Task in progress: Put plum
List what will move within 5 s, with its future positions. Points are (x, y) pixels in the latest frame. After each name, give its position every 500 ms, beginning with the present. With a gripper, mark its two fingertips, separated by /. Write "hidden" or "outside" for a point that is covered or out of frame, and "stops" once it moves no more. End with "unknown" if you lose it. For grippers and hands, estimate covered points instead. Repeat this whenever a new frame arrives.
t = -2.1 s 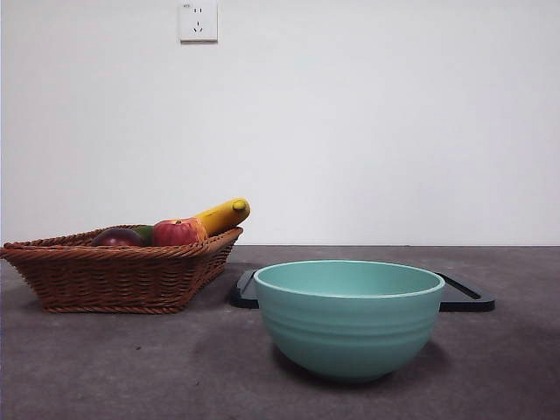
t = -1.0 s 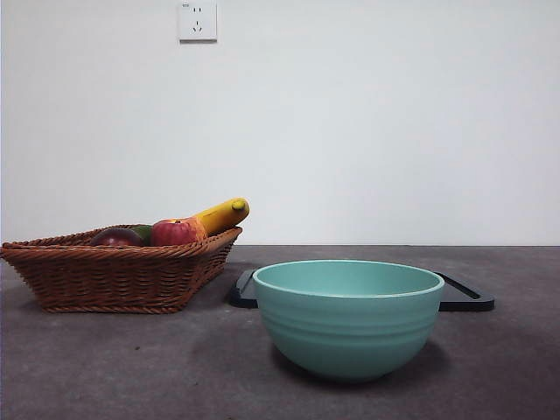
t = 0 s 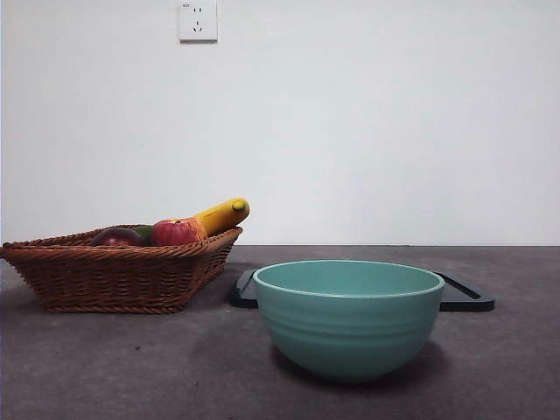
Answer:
dark red plum: (118, 254) (118, 254) (118, 254) (118, 254) (118, 254) (118, 254) (117, 254) (116, 254) (128, 222) (205, 102) (318, 200)
left gripper: outside outside outside outside outside (50, 125)/(117, 93) (88, 208)/(151, 193) (96, 259)/(152, 253) (112, 226)/(156, 219) (182, 109)/(231, 93) (298, 203)/(353, 195)

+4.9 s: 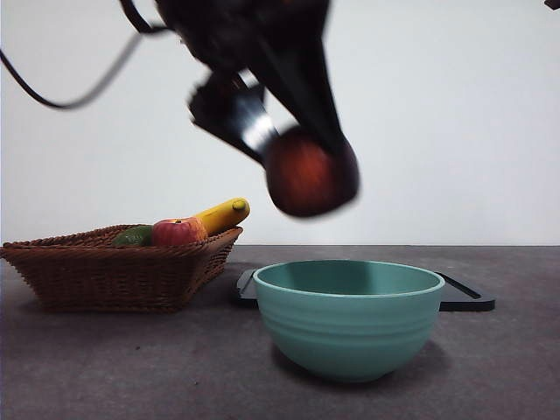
dark red plum: (311, 171) (340, 290) (345, 305) (346, 308) (346, 308) (346, 308) (346, 308) (346, 308) (347, 302) (324, 226) (337, 230)
teal bowl: (348, 319) (348, 319) (348, 319) (348, 319) (348, 319) (348, 319) (348, 319) (348, 319) (350, 315) (326, 236) (337, 236)
left gripper: (287, 177)/(346, 161) (330, 280)/(376, 294) (328, 271)/(387, 283) (277, 116)/(331, 96) (159, 66)/(205, 14) (96, 92)/(137, 12) (77, 105)/(115, 15) stops
right gripper: (501, 0)/(548, 5) (501, 0)/(548, 5) (501, 0)/(548, 5) (501, 0)/(548, 5) (501, 0)/(548, 5) (504, 0)/(551, 15) (463, 94)/(513, 126) (402, 231)/(447, 254) (387, 286)/(409, 290) (369, 218)/(380, 220) (371, 218)/(383, 221)

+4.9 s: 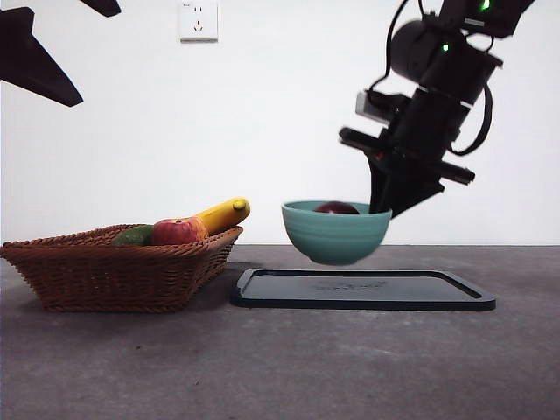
dark red plum: (336, 226) (339, 248) (340, 257) stops
teal bowl: (336, 231) (340, 255) (341, 264) stops
left gripper: (80, 103)/(118, 13) (84, 101)/(123, 12) (90, 98)/(128, 12) (93, 97)/(130, 11) (92, 98)/(130, 11) (126, 73)/(166, 4) (216, 93)/(262, 49) (300, 154)/(351, 134) (321, 226)/(372, 218) (327, 255)/(372, 250) (328, 260)/(366, 256)
right gripper: (371, 220)/(379, 223) (373, 209)/(401, 215) (416, 76)/(455, 85) outside outside outside outside outside outside outside outside

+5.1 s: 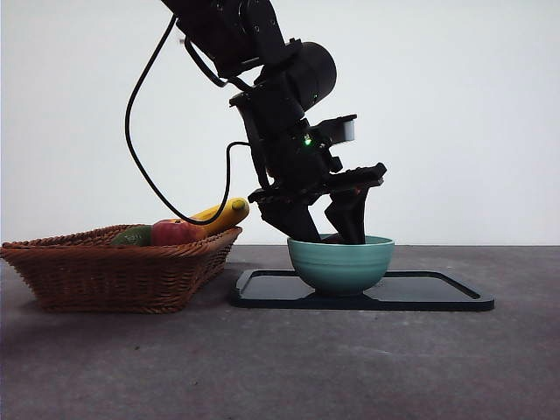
dark red plum: (340, 257) (330, 178) hidden (111, 162) (115, 218) (120, 253) stops
left gripper: (329, 260)/(365, 256) (311, 173)/(353, 168) outside (93, 159)/(137, 153) (102, 220)/(141, 218) (105, 250)/(150, 249) (111, 163)/(163, 141) (100, 58)/(146, 32) (86, 22)/(126, 0) stops
right gripper: outside outside outside outside outside outside outside outside outside (497, 0)/(544, 39) (426, 82)/(472, 107)

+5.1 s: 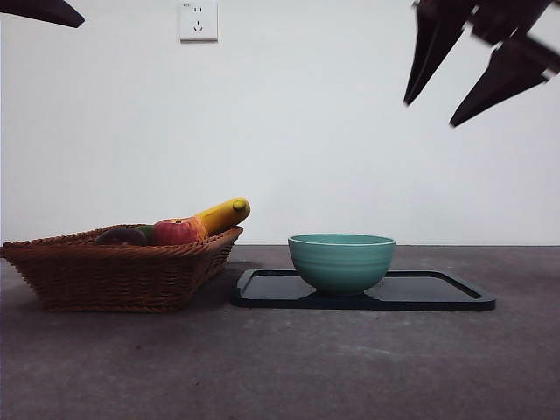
teal bowl: (341, 264) (341, 264) (349, 263) (352, 179) (374, 75) (365, 196) (359, 296) (356, 320) stops
right gripper: (407, 104)/(452, 125) (374, 214)/(414, 227) (385, 246)/(398, 249) (390, 170)/(397, 173) (419, 75)/(429, 78) (408, 172)/(420, 176) (401, 271)/(413, 274) (390, 293)/(423, 297) (375, 162)/(424, 180) (436, 28)/(484, 45) (461, 0)/(508, 14)

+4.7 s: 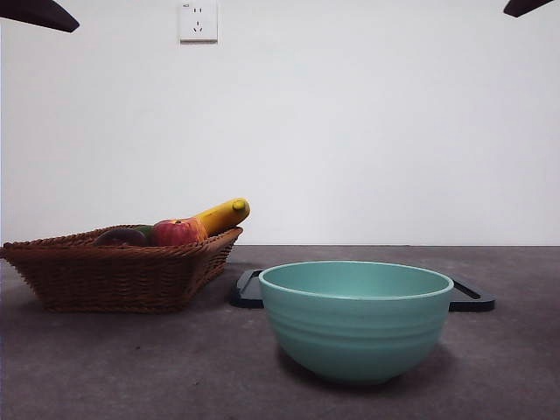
left gripper: (77, 27)/(117, 0) (77, 27)/(117, 0) (84, 3)/(123, 0) outside outside outside outside outside outside outside outside

